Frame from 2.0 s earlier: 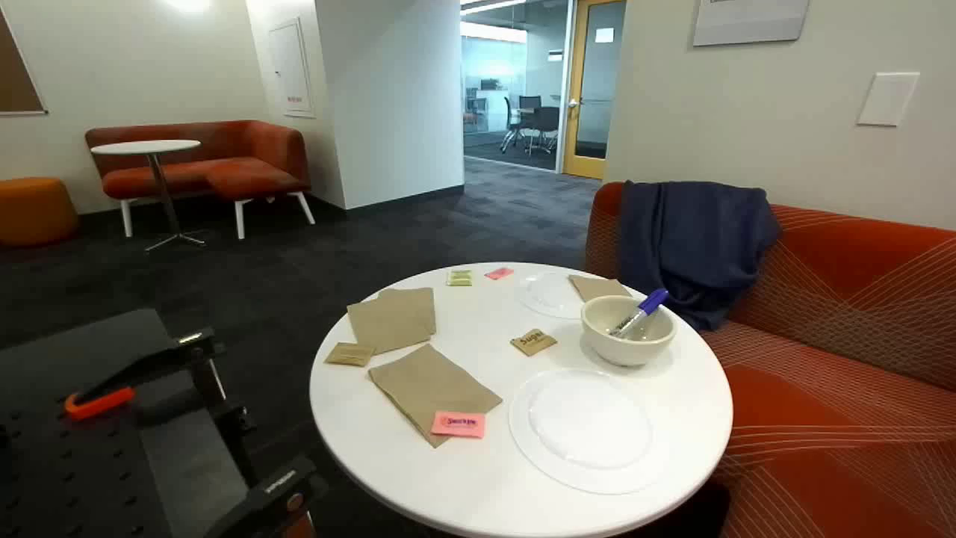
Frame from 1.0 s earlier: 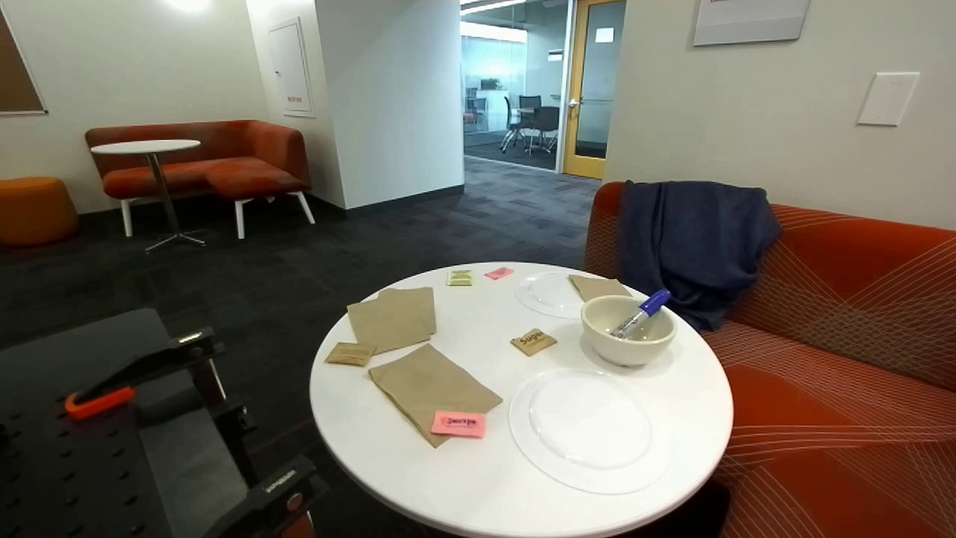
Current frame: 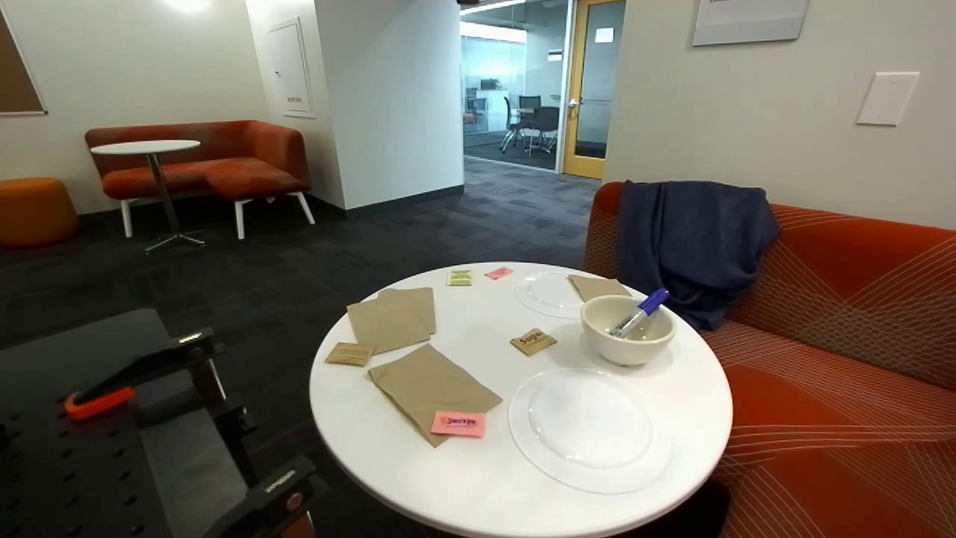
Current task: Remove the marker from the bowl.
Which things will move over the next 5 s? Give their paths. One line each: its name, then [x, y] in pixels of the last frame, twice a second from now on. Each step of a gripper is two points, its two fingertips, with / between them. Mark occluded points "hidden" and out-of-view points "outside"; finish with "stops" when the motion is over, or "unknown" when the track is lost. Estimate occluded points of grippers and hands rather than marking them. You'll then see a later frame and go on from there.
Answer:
gripper: outside/[475, 4] [609, 74]/[538, 85] [640, 159]/[574, 158] [642, 206]/[581, 199] [639, 213]/[579, 204] [640, 250]/[584, 235] [640, 267]/[606, 257] [646, 289]/[609, 276] [645, 309]/[610, 295] [648, 323]/[614, 308] [651, 328]/[619, 313]

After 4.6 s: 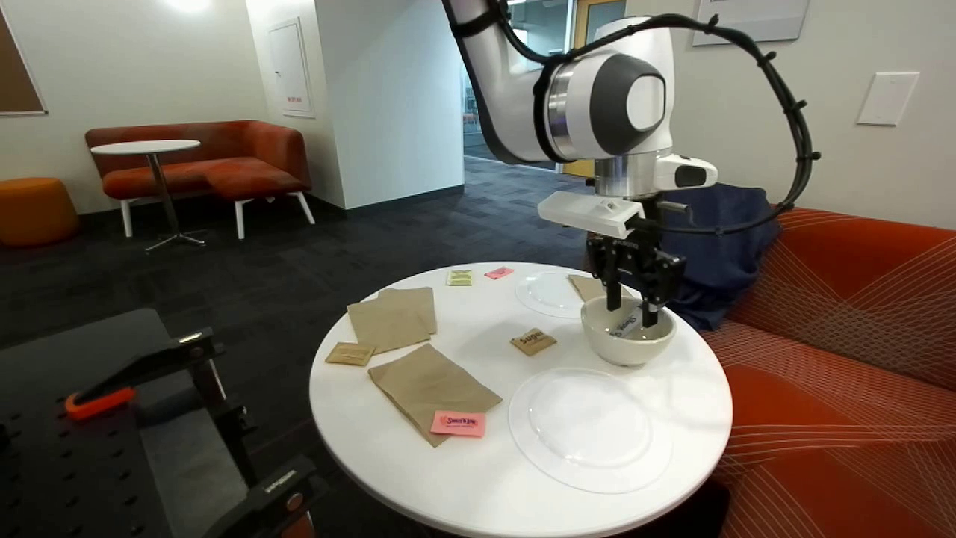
blue-capped gray marker: [639, 314] [639, 314] [638, 315] [640, 313] [643, 296] [633, 265] [611, 234] [560, 236] [525, 253] [506, 269] [487, 285]
gripper: [649, 324]/[615, 309] [652, 327]/[619, 313] [643, 328]/[630, 322] [647, 322]/[635, 317] [658, 296]/[644, 292] [657, 256]/[641, 252] [627, 224]/[610, 223] [569, 230]/[554, 229] [536, 250]/[521, 248] [515, 255]/[499, 254] [495, 276]/[480, 275]

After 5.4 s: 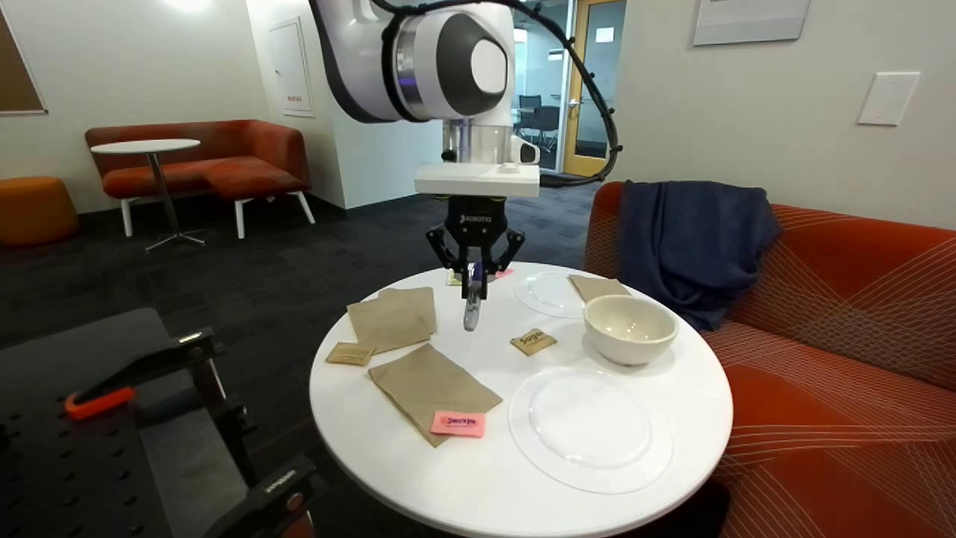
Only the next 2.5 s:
blue-capped gray marker: [474, 297] [475, 314] [476, 333] stops
gripper: [483, 297]/[467, 297] [484, 314]/[469, 314] [486, 332]/[471, 332] [505, 312]/[460, 314] [521, 251]/[465, 257] [521, 222]/[464, 230]

